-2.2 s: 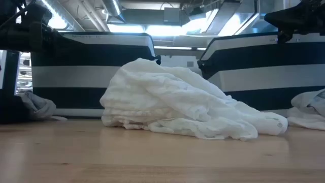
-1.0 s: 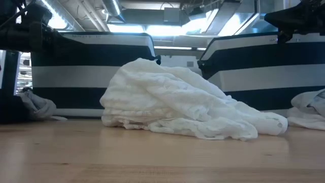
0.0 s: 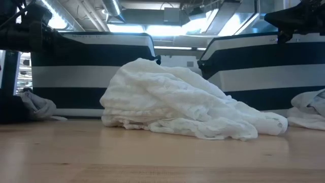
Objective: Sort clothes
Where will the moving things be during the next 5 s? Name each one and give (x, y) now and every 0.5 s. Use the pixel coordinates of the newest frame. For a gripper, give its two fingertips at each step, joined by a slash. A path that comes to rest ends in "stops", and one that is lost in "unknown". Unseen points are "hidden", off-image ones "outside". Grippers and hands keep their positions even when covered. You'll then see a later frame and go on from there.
white lace garment: (183, 104) (183, 104) (183, 104) (183, 104) (183, 104) (183, 104) (183, 104) (183, 104) (183, 104) (185, 106) (193, 110)
robot's left gripper: (88, 47)/(88, 47) (88, 44)/(88, 44) (84, 29)/(84, 29) (97, 12)/(97, 12) outside (144, 2)/outside (143, 7)/outside (151, 25)/(152, 12) (149, 57)/(148, 46) (152, 87)/(150, 81) (160, 110)/(159, 114)
robot's right gripper: (269, 14)/(269, 14) (269, 12)/(269, 13) (269, 13)/(269, 13) (269, 13)/(269, 13) (268, 14)/(268, 14) (268, 18)/(268, 18) (268, 19)/(268, 20) (267, 21)/(267, 21) (267, 21)/(267, 21) (267, 23)/(267, 23) (267, 26)/(267, 26)

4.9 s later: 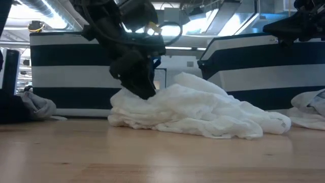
white lace garment: (192, 110) (196, 110) (195, 110) (179, 94) (164, 59) (147, 42) (136, 20) (117, 14) (103, 32) hidden hidden
robot's left gripper: (159, 107)/(157, 110) (157, 123)/(156, 125) (158, 121)/(157, 122) (161, 74)/(161, 74) (155, 12)/(155, 10) outside outside outside (104, 6)/(106, 6) (102, 42)/(104, 43) (104, 56)/(108, 58)

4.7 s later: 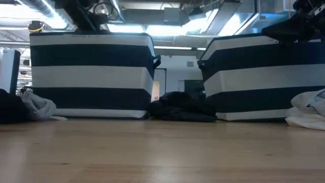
small light grey cloth: (39, 107) (39, 107) (39, 107) (39, 107) (39, 107) (39, 107) (39, 108) (40, 108) (41, 109) (44, 112) (56, 108)
robot's left gripper: (103, 50)/(105, 50) (102, 55)/(108, 57) (105, 38)/(112, 38) (117, 10)/(121, 7) outside (85, 26)/(86, 17) (58, 64)/(63, 59) (32, 89)/(39, 90) (36, 103)/(43, 106) (37, 117)/(43, 119) (53, 115)/(53, 116)

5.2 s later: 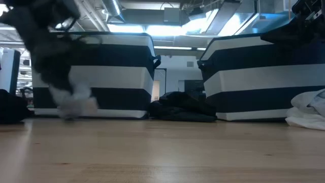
small light grey cloth: (74, 101) (114, 37) (128, 6) (120, 22) hidden hidden hidden hidden hidden hidden hidden
robot's left gripper: (74, 100)/(74, 99) (111, 32)/(111, 31) outside (121, 19)/(122, 19) (108, 36)/(109, 36) (103, 50)/(106, 50) (98, 50)/(104, 51) (104, 33)/(108, 31) (108, 15)/(108, 7) (96, 15)/(92, 1) (41, 24)/(32, 1)

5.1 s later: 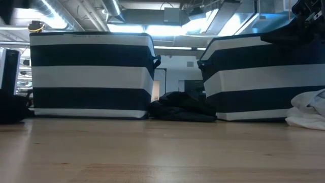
white garment with dark markings: hidden hidden hidden hidden hidden hidden hidden (55, 66) (76, 50) (103, 30) (124, 19)
robot's left gripper: (13, 23)/outside outside outside outside outside outside outside (11, 52)/(1, 47) (132, 1)/outside outside outside

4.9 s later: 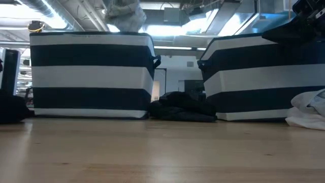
white garment with dark markings: (125, 14) (120, 36) hidden hidden hidden hidden hidden hidden hidden hidden hidden
robot's left gripper: outside (113, 23)/(115, 24) (107, 50)/(111, 51) (109, 43)/(115, 43) (127, 26)/(131, 22) stops
robot's right gripper: (266, 32)/(266, 33) (265, 33)/(265, 33) (265, 33)/(265, 33) (265, 33)/(265, 33) (265, 21)/(265, 21) (260, 12)/(260, 12) (268, 26)/(268, 26) (300, 60)/(299, 60) outside/(314, 80) outside/(315, 101) (314, 104)/(311, 103)

